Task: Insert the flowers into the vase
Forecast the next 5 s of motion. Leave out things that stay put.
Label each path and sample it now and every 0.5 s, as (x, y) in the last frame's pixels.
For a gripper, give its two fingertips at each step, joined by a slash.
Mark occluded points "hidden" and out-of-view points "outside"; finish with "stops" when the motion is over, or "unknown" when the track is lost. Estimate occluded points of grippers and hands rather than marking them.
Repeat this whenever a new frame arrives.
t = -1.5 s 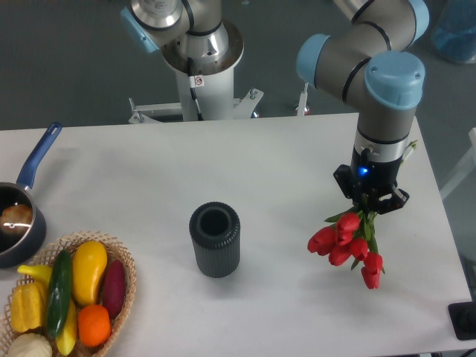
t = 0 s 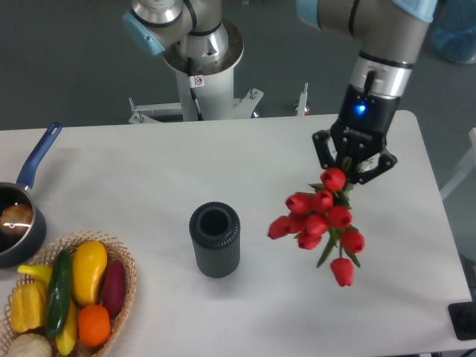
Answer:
red tulip bouquet: (322, 220) (286, 192) (263, 157) (239, 135) (220, 129) (213, 139) (207, 150) (206, 162) (204, 197) (214, 204) (216, 211)
gripper: (340, 200)/(333, 197) (294, 189)/(288, 186) (274, 158)/(267, 154) (252, 143)/(246, 139) (233, 144)/(225, 138) (230, 157)/(222, 150) (219, 162)/(212, 156) (223, 172)/(216, 165) (213, 207)/(206, 200) (226, 204)/(220, 198) (228, 208)/(222, 201)

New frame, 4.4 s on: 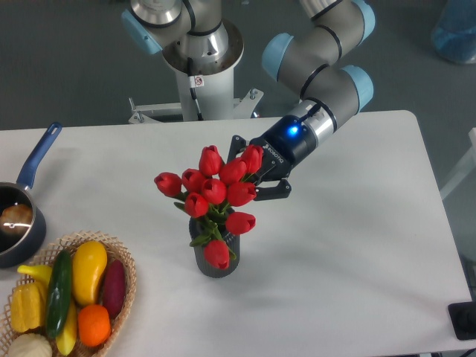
red tulip bouquet: (213, 203) (216, 210) (216, 217) (214, 220) (209, 219) stops
gripper: (225, 204)/(219, 198) (229, 207)/(222, 201) (226, 215)/(220, 209) (226, 216)/(220, 209) (225, 218)/(217, 209) (240, 226)/(211, 196) (244, 227)/(212, 194) (261, 206)/(227, 178) (295, 187)/(258, 163) (360, 175)/(320, 156) (378, 185)/(343, 162)

